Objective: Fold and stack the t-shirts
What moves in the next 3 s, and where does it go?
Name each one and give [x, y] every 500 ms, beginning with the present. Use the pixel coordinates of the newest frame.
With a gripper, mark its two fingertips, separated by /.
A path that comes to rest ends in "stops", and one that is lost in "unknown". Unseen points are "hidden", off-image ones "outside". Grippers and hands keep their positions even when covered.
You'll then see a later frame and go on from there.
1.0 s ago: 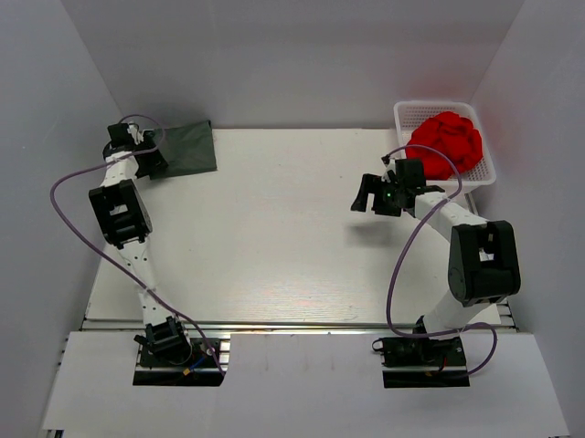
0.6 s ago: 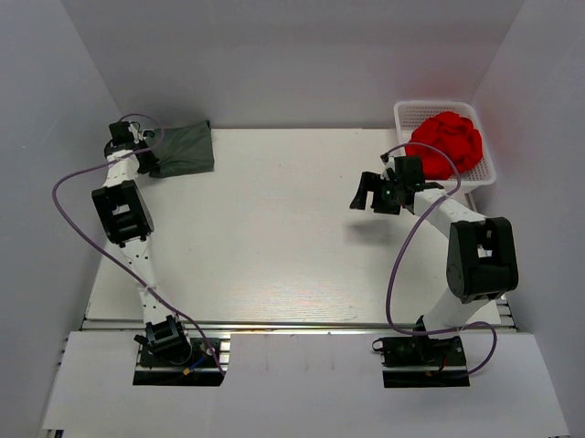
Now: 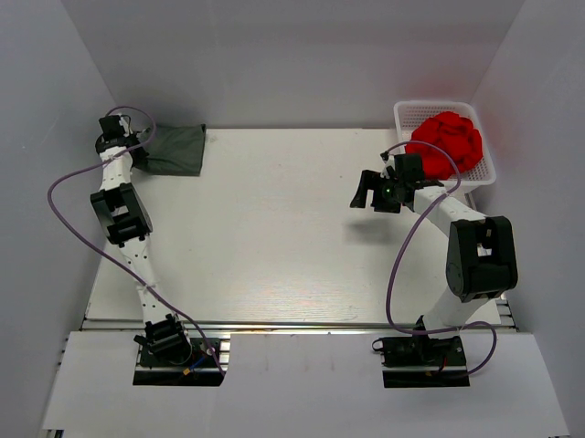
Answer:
robot's left gripper: [144, 160]/[144, 160] [137, 173]/[159, 161] [124, 156]/[150, 144] [159, 177]/[179, 164] [150, 173]/[169, 158] [130, 171]/[153, 155] [183, 186]/[209, 176]

